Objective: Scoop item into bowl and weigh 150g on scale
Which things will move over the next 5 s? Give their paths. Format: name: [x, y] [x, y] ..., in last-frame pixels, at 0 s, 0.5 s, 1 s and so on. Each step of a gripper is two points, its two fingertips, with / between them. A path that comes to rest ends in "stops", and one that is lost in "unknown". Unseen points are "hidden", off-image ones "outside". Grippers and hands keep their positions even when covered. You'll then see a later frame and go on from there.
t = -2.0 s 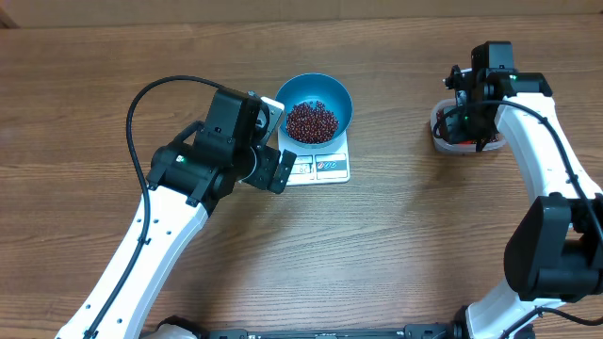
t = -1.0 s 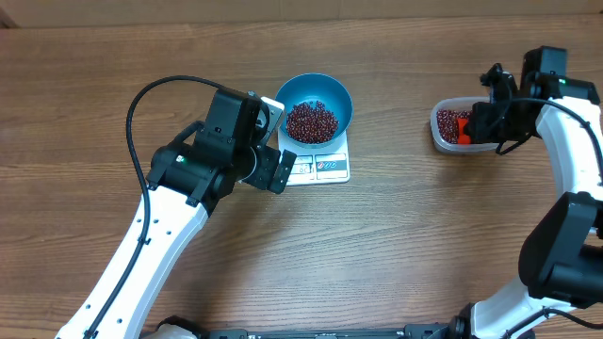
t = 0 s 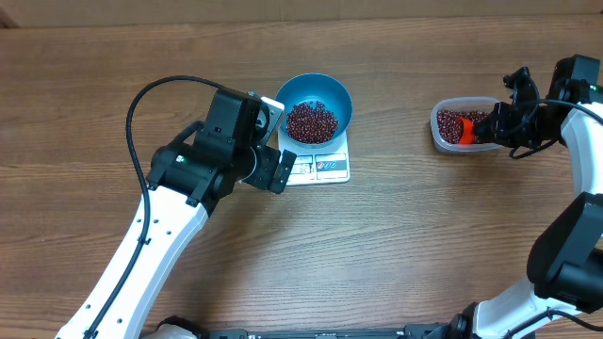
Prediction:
robot's right gripper: [476, 131]/[476, 131] [475, 129]/[475, 129] [475, 125]/[475, 125] [476, 123]/[476, 123] [494, 129]/[494, 129] [502, 130]/[503, 130] [482, 126]/[482, 126] [464, 125]/[464, 125] [463, 125]/[463, 125] [474, 123]/[474, 123] [475, 125]/[475, 125]

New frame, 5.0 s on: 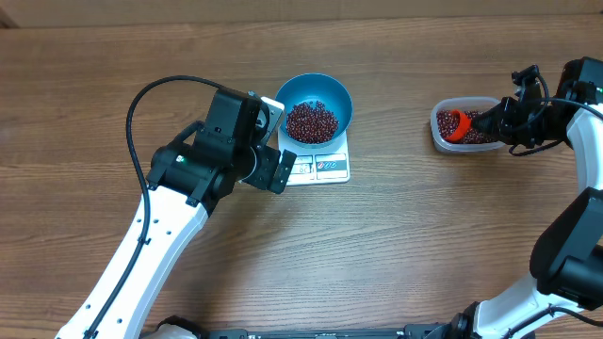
red measuring scoop: [462, 124] [464, 125] [472, 124] [477, 118] [463, 102] [401, 90] [344, 89] [325, 95] [324, 90] [328, 90] [330, 89]
robot's right gripper: [475, 125]/[475, 125] [476, 124]/[476, 124] [497, 129]/[497, 129] [503, 123]/[503, 123] [500, 110]/[500, 110] [423, 95]/[423, 95] [359, 94]/[359, 94] [350, 98]/[350, 98] [350, 92]/[350, 92] [354, 94]/[354, 94] [356, 92]/[356, 92]

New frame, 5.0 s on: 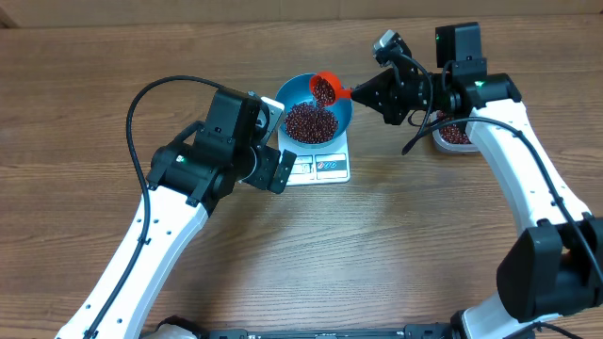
red measuring scoop: [330, 89] [325, 89] [321, 96] [319, 98] [321, 96] [323, 97] [323, 98] [324, 95] [326, 92] [402, 60] [481, 81]
robot's right gripper: [356, 92]/[356, 92] [351, 92]/[352, 92] [342, 100]/[342, 100] [338, 106]/[338, 106] [338, 103]/[338, 103] [337, 105]/[337, 105] [337, 107]/[337, 107] [337, 107]/[337, 107] [338, 106]/[338, 106] [430, 75]/[430, 75] [481, 99]/[481, 99]

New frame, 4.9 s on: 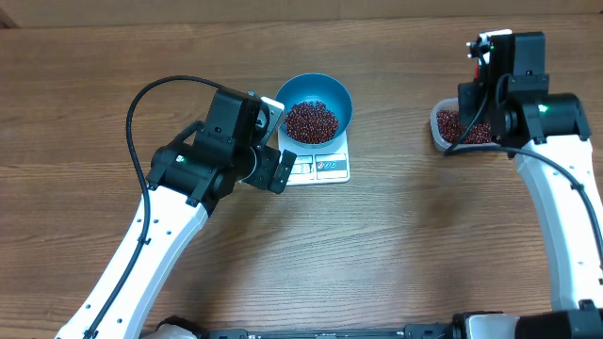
red measuring scoop: [482, 72] [477, 118] [474, 124] [474, 130] [471, 135] [461, 136] [458, 135] [459, 134] [458, 131] stops
robot's right gripper: [482, 94]/[482, 94] [479, 119]/[479, 119] [480, 120]/[480, 120] [477, 121]/[477, 121] [461, 127]/[462, 127] [449, 130]/[449, 130] [445, 130]/[445, 130] [456, 128]/[456, 128] [463, 125]/[463, 125] stops

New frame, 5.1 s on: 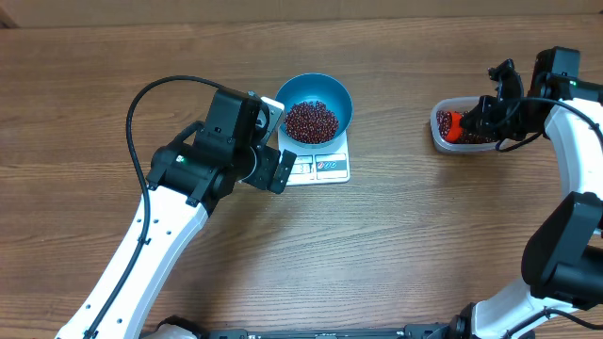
red measuring scoop: [457, 126] [460, 125] [459, 126] [469, 122] [473, 121] [464, 109] [424, 103] [356, 107] [328, 102] [319, 101] [321, 102]
robot's right gripper: [464, 123]/[464, 123] [471, 125]/[472, 125] [469, 126]/[469, 126] [487, 125]/[487, 125] [495, 124]/[495, 124] [491, 118]/[491, 118] [448, 107]/[448, 107] [377, 105]/[377, 105] [351, 97]/[351, 97] [336, 101]/[336, 101] [339, 102]/[339, 101]

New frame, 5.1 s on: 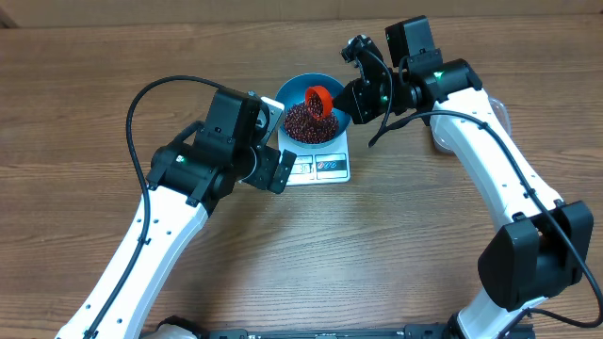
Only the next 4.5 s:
red measuring scoop: [321, 103] [328, 95] [327, 89] [321, 91] [324, 91] [323, 93] [326, 99] [351, 68] [423, 96] [494, 124]
robot's right gripper: [339, 102]/[339, 102] [345, 96]/[345, 96] [342, 94]/[342, 94] [337, 97]/[337, 97] [338, 96]/[338, 96] [338, 100]/[338, 100] [341, 104]/[341, 104] [367, 78]/[367, 78] [483, 91]/[483, 91] [491, 115]/[491, 115]

